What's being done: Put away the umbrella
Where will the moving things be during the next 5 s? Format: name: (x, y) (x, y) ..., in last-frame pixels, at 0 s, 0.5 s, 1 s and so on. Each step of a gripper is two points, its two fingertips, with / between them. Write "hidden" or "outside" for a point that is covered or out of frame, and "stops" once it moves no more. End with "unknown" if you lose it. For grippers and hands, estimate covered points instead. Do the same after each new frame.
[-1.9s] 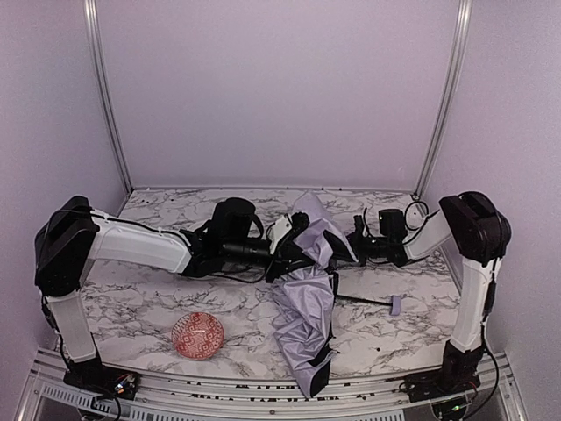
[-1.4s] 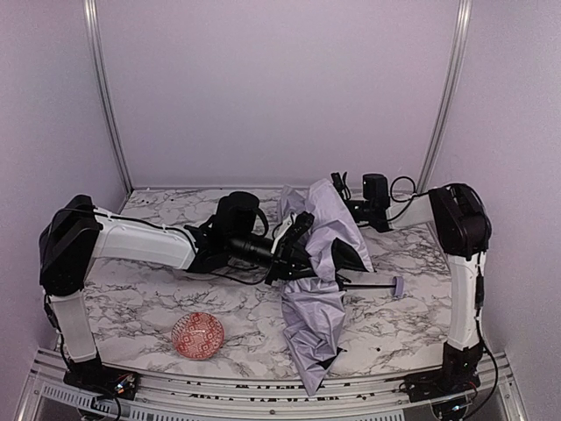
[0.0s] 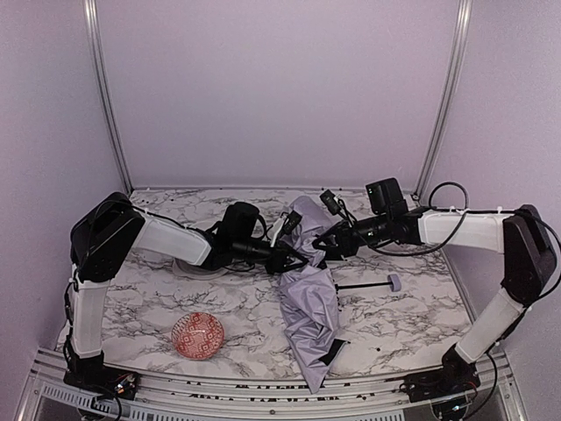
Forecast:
lavender folding umbrella: (314, 293) (315, 294) (316, 295) (319, 295) (322, 294) (317, 288) (312, 284) stops
robot's left gripper: (306, 262)/(306, 263) (284, 233)/(298, 257) (312, 303)/(301, 340) (308, 335)/(303, 347) (321, 293)/(321, 293) (292, 259)/(292, 259) (290, 265)/(290, 265) (290, 266)/(290, 266) (290, 267)/(290, 267) (291, 274)/(291, 274) (270, 259)/(283, 278)
robot's right gripper: (313, 245)/(314, 244) (315, 252)/(315, 252) (314, 263)/(314, 263) (310, 264)/(310, 264) (311, 277)/(311, 277) (311, 285)/(311, 285) (333, 266)/(344, 266) (318, 252)/(327, 221) (297, 265)/(301, 250) (301, 252)/(301, 252) (303, 265)/(303, 265)

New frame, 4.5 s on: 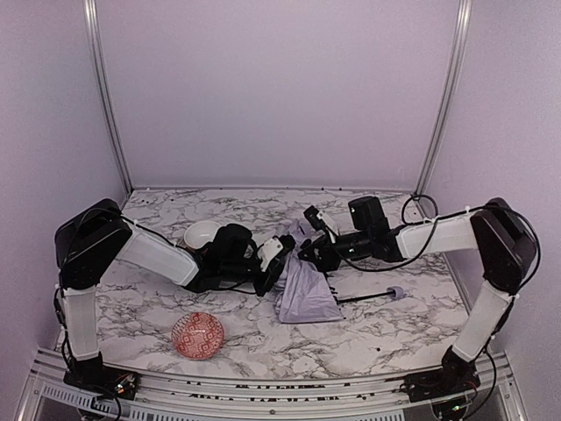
lavender folding umbrella: (312, 281) (312, 281) (308, 262) (309, 261) (309, 266) (309, 270) (308, 274) stops
robot's left gripper: (291, 275)/(291, 275) (268, 257)/(282, 277) (284, 225)/(298, 252) (294, 237)/(302, 255) (304, 257)/(304, 257) (309, 262)/(309, 262) (287, 249)/(287, 249) (284, 267)/(284, 267) stops
robot's right gripper: (300, 255)/(300, 255) (304, 264)/(304, 264) (299, 230)/(299, 230) (300, 231)/(300, 231) (323, 207)/(325, 201) (306, 267)/(307, 267) (300, 281)/(300, 281) (321, 271)/(322, 271) (293, 289)/(297, 258) (302, 309)/(292, 273) (301, 298)/(295, 278)

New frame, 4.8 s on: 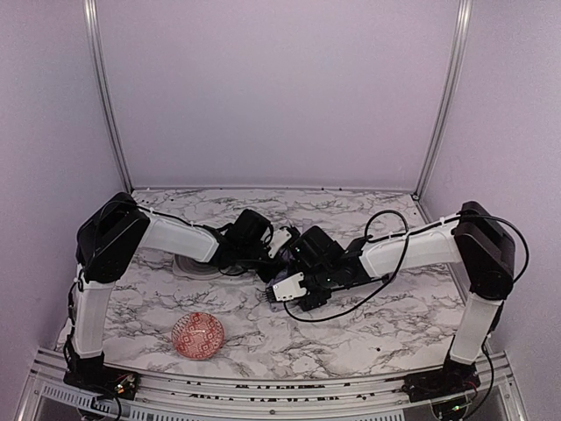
lavender folding umbrella: (307, 276) (308, 266) (317, 253) (325, 248) (320, 261) (314, 282) (313, 289) (310, 291) stops
robot's left gripper: (286, 269)/(286, 269) (278, 252)/(292, 267) (241, 195)/(261, 208) (280, 250)/(287, 268) (292, 263)/(297, 280) (266, 268)/(271, 298) (282, 233)/(297, 252) (301, 251)/(301, 251) (310, 260)/(310, 260) (305, 265)/(305, 265) (305, 248)/(305, 248)
robot's right gripper: (301, 302)/(292, 274) (300, 295)/(298, 285) (318, 257)/(319, 249) (326, 241)/(327, 235) (309, 266)/(310, 258) (303, 311)/(303, 303) (295, 327)/(294, 307) (294, 325)/(292, 307) (296, 324)/(294, 300) (285, 320)/(284, 275) (319, 253)/(334, 235)

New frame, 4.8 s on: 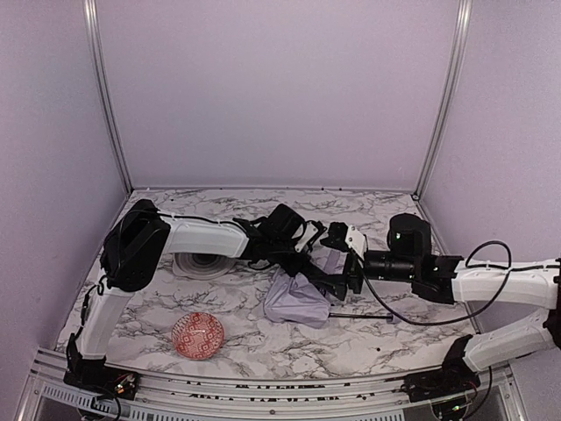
lavender folding umbrella: (309, 294) (306, 289) (304, 284) (304, 285) (305, 285) (307, 282) (307, 283) (308, 284) (309, 287) (309, 285) (309, 280)
robot's left gripper: (303, 260)/(303, 260) (307, 236)/(307, 236) (302, 233)/(302, 233) (301, 232)/(301, 232) (299, 235)/(299, 235) (262, 211)/(288, 224) (281, 247)/(294, 258) (298, 260)/(298, 260) (301, 264)/(301, 264) (291, 252)/(303, 268) (285, 242)/(296, 272)
robot's right gripper: (309, 278)/(321, 242) (308, 257)/(321, 249) (302, 261)/(313, 252) (295, 260)/(306, 249) (298, 268)/(308, 260) (307, 264)/(307, 264) (304, 268)/(304, 268) (311, 243)/(319, 236) (304, 241)/(320, 240) (312, 246)/(312, 246) (314, 261)/(314, 261)

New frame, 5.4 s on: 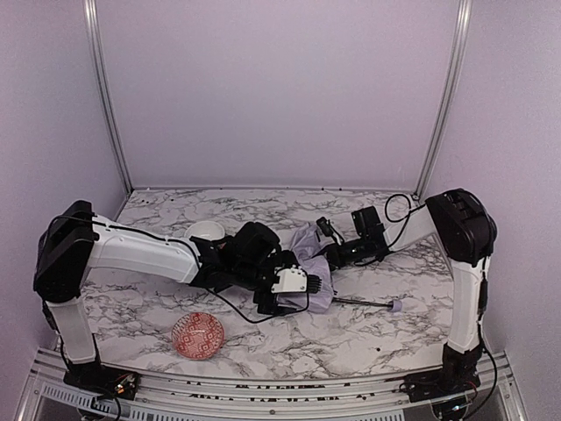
lavender folding umbrella: (309, 276) (311, 275) (316, 266) stops
robot's left gripper: (299, 269)/(294, 308) (303, 267)/(296, 300) (299, 267)/(293, 295) (300, 271)/(294, 295) (300, 271)/(294, 295) (300, 279)/(298, 287) (299, 282)/(298, 287) stops
robot's right gripper: (311, 262)/(311, 262) (311, 261)/(311, 261) (311, 236)/(319, 233) (345, 217)/(362, 213) (340, 241)/(356, 237) (330, 243)/(330, 243) (343, 229)/(352, 229) (344, 227)/(360, 218) (338, 240)/(348, 228) (340, 244)/(350, 232) (342, 233)/(356, 218)

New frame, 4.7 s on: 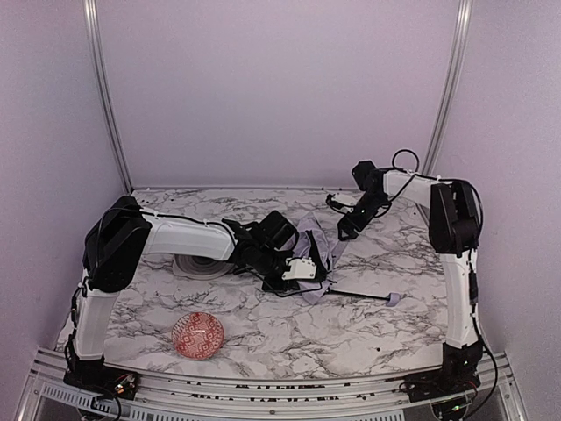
lavender folding umbrella: (317, 263) (317, 263) (317, 263) (318, 265) (321, 278) (318, 284) (315, 284) (310, 285) (306, 284) (303, 282) (302, 281)
robot's left gripper: (298, 284)/(297, 289) (298, 284)/(297, 289) (298, 284)/(297, 289) (298, 284)/(297, 289) (298, 295)/(297, 299) (298, 301)/(298, 305) (298, 298)/(299, 302) (295, 299)/(297, 302) (293, 306)/(294, 309) (288, 298)/(291, 310) (255, 261)/(257, 288)
robot's right gripper: (340, 239)/(353, 226) (341, 242)/(354, 227) (341, 244)/(345, 239) (335, 240)/(335, 240) (328, 221)/(328, 221) (335, 218)/(338, 216) (339, 220)/(345, 213) (312, 307)/(312, 279) (306, 311)/(302, 284) (301, 305)/(300, 294) (292, 305)/(291, 294)

